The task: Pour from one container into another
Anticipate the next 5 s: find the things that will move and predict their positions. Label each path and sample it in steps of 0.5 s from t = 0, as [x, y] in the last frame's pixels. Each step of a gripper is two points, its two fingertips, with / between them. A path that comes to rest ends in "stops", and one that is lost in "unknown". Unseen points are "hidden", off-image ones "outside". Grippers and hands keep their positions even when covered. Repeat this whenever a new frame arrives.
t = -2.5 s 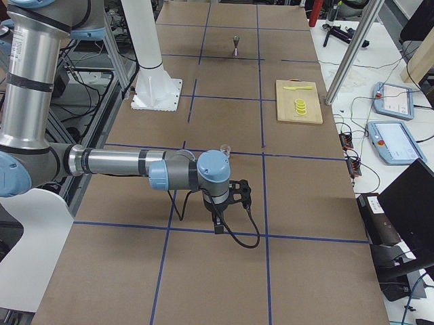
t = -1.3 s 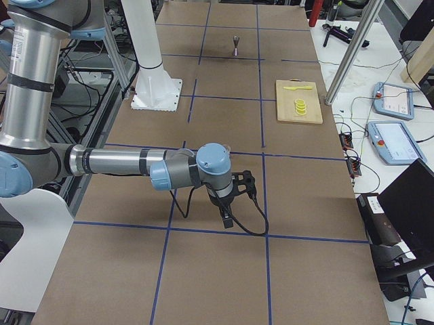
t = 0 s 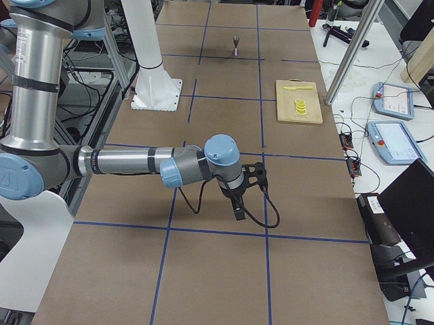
robot's left gripper: outside outside outside [247, 7]/[240, 11] [244, 14]/[238, 18] [238, 21]/[234, 25] [233, 23]/[230, 28] [231, 29]/[228, 35] [231, 35]/[228, 41] [231, 39]/[228, 45] [231, 43]/[226, 49]
robot's right gripper: [238, 192]/[243, 215] [243, 183]/[247, 206] [244, 167]/[247, 189] [244, 166]/[247, 188] [243, 167]/[246, 189] [243, 168]/[245, 190] stops

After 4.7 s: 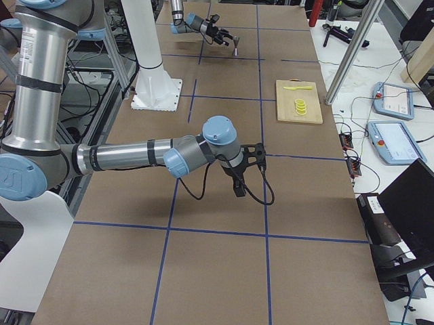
robot's left gripper: [231, 41]/[227, 47] [230, 44]/[226, 49] [232, 42]/[228, 48] [235, 41]/[231, 47] [236, 43]/[232, 50] [236, 46]/[232, 51] [236, 48]/[233, 52] [236, 48]/[234, 52] [236, 49]/[235, 50] [237, 47]/[236, 48] [239, 42]/[237, 43]

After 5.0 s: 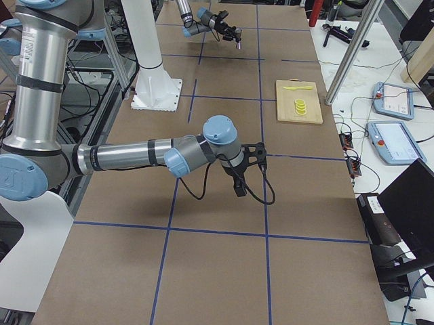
metal jigger: [238, 39] [245, 45] [251, 51] [258, 57] [255, 66] [252, 73] stops
robot's left gripper: [239, 42]/[237, 43] [244, 40]/[242, 41] [253, 47]/[250, 48] [259, 60]/[256, 61] [254, 74]/[251, 75] [253, 79]/[249, 79] stops
robot's right gripper: [242, 171]/[244, 193] [242, 171]/[244, 193] [242, 172]/[243, 194] [242, 173]/[243, 195] [243, 170]/[244, 193] [245, 153]/[245, 174] [241, 130]/[237, 149] [237, 128]/[232, 144] [233, 129]/[229, 144] [231, 134]/[227, 148] [230, 138]/[227, 152]

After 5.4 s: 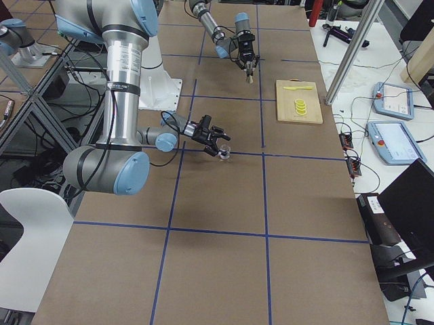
small clear glass cup: [225, 152] [225, 152] [225, 152] [225, 152] [225, 152] [226, 151] [231, 144] [237, 134] [245, 124] [255, 110] [259, 89]
robot's right gripper: [230, 140]/[226, 154] [230, 144]/[227, 157] [230, 146]/[226, 160] [230, 147]/[226, 160] [230, 147]/[227, 159] [231, 151]/[229, 158] [232, 147]/[231, 154] [240, 133]/[239, 140] [249, 124]/[250, 130] [257, 110]/[260, 114] [263, 86]/[266, 89]

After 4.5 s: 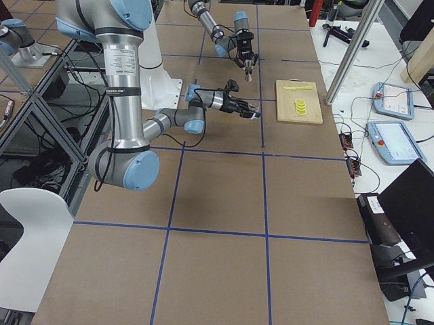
small clear glass cup: [254, 112] [259, 91] [261, 75] [258, 70] [255, 65] [255, 63] stops
robot's right gripper: [257, 112]/[259, 117] [262, 87]/[265, 91] [265, 74]/[268, 75] [260, 70]/[263, 70] [257, 67]/[260, 66] [258, 67]/[261, 66] [259, 67]/[261, 64] [258, 66]/[261, 62] [257, 67]/[260, 62] [257, 64]/[260, 59] [257, 64]/[260, 57]

